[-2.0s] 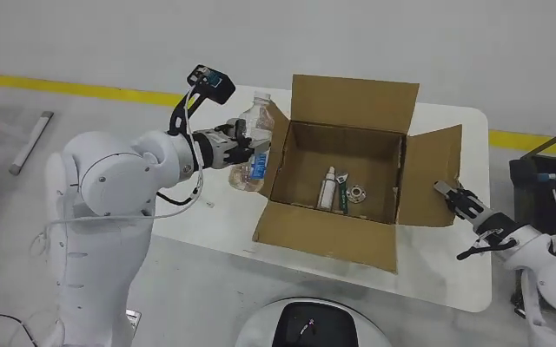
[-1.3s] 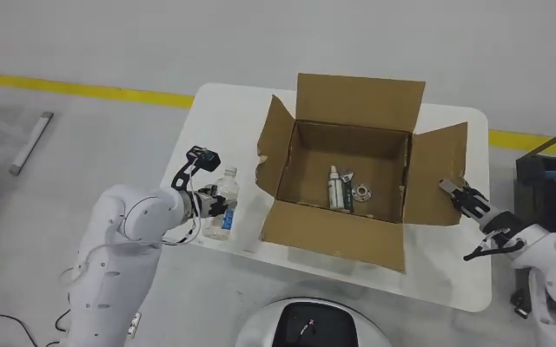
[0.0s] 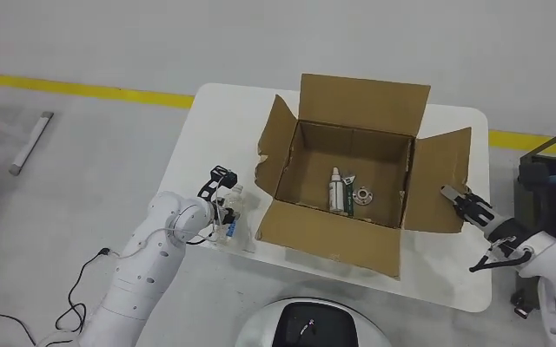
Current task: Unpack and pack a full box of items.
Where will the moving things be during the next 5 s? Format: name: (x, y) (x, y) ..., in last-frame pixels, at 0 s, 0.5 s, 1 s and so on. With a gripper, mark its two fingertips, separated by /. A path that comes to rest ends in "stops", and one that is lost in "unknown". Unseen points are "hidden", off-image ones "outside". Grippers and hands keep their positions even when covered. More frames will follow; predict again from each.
robot's left gripper: (222, 207)/(239, 216) (216, 201)/(246, 218) (205, 187)/(246, 207) (183, 161)/(228, 178) stops
robot's right gripper: (440, 188)/(440, 188) (436, 185)/(446, 191) (465, 167)/(492, 171) (374, 186)/(390, 184) (376, 181)/(376, 181) (355, 166)/(355, 166) (351, 171)/(352, 170) (325, 183)/(344, 179) (323, 192)/(356, 188) (322, 196)/(346, 192) (325, 192)/(337, 190)

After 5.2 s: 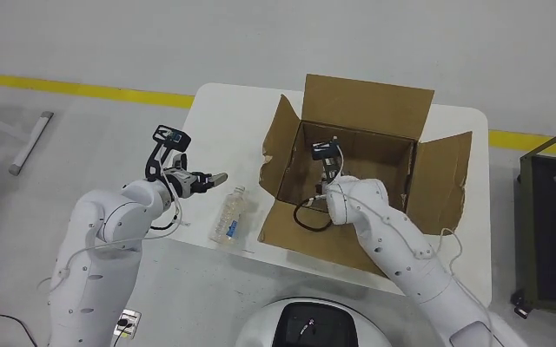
small white spray bottle: (332, 184) (348, 164) (364, 145) (486, 164) (470, 234) (446, 252) (438, 253) stops
robot's right gripper: (322, 184)/(334, 182) (336, 162)/(349, 160) (352, 147)/(366, 146) (490, 141)/(502, 146) (455, 238)/(470, 240) (434, 253)/(448, 254) (422, 244)/(473, 249) (486, 173)/(550, 187) (391, 150)/(391, 150) (352, 179)/(352, 179) (352, 184)/(353, 184)

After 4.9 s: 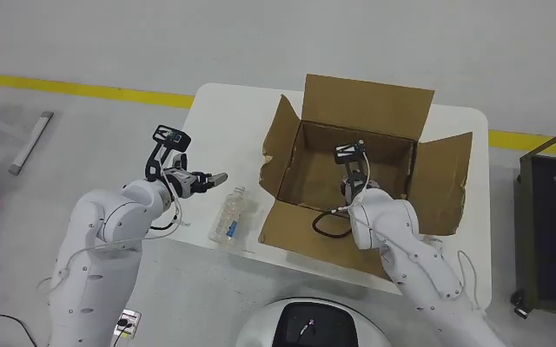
green-handled adjustable wrench: (349, 197) (349, 197) (343, 198) (339, 199) stops
robot's right gripper: (352, 180)/(352, 180) (349, 188)/(367, 185) (346, 193)/(371, 189) (343, 195)/(366, 191) (335, 191)/(358, 187) (335, 195)/(361, 190) (337, 193)/(358, 189) (337, 196)/(357, 192) (344, 193)/(352, 192) (360, 164)/(368, 164) (364, 159)/(372, 160)

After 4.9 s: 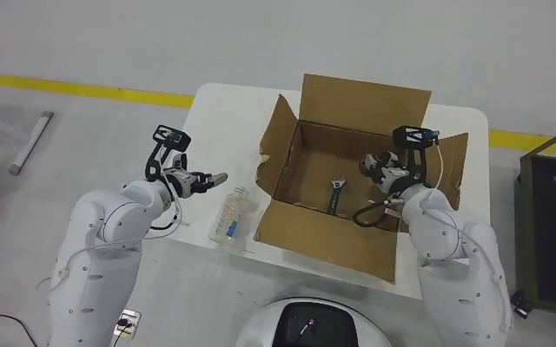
round metal flange: (369, 165) (411, 177) (453, 189) (495, 200) (474, 228) (461, 242) (454, 252) stops
robot's right gripper: (366, 159)/(375, 160) (414, 119)/(424, 120) (497, 135)/(508, 138) (498, 193)/(509, 196) (466, 235)/(476, 239) (451, 243)/(463, 246) (470, 218)/(491, 225) (450, 132)/(450, 132) (338, 178)/(338, 178) (337, 181)/(337, 181) (331, 185)/(334, 185)

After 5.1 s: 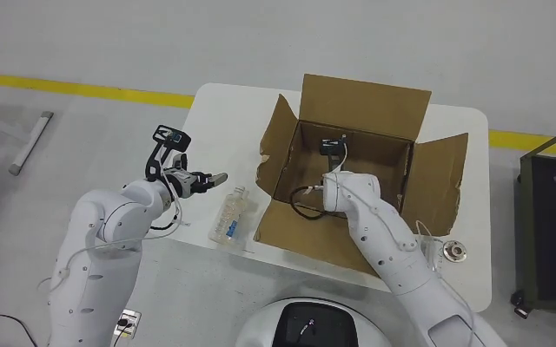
robot's right gripper: (328, 183)/(338, 184) (325, 189)/(346, 189) (324, 195)/(346, 194) (327, 197)/(342, 196) (331, 193)/(337, 193) (338, 181)/(341, 181) (350, 169)/(350, 169) (332, 181)/(355, 180) (321, 178)/(371, 176) (329, 179)/(380, 177) (328, 185)/(377, 181)

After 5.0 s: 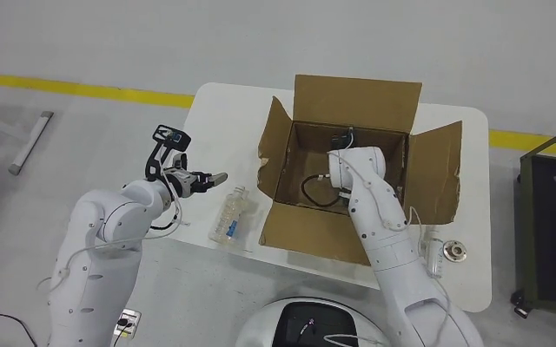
green-handled adjustable wrench: (345, 192) hidden hidden hidden hidden hidden (352, 156) (370, 137) (377, 133) (378, 131) (475, 127)
robot's right gripper: (328, 185)/(377, 181) (331, 187)/(372, 185) (337, 187)/(360, 187) (340, 187)/(354, 186) (346, 181)/(348, 181) (350, 166)/(352, 166) (345, 163)/(346, 163) (365, 141)/(366, 141) (366, 142)/(367, 142) (370, 139)/(371, 139) (462, 134)/(463, 135)

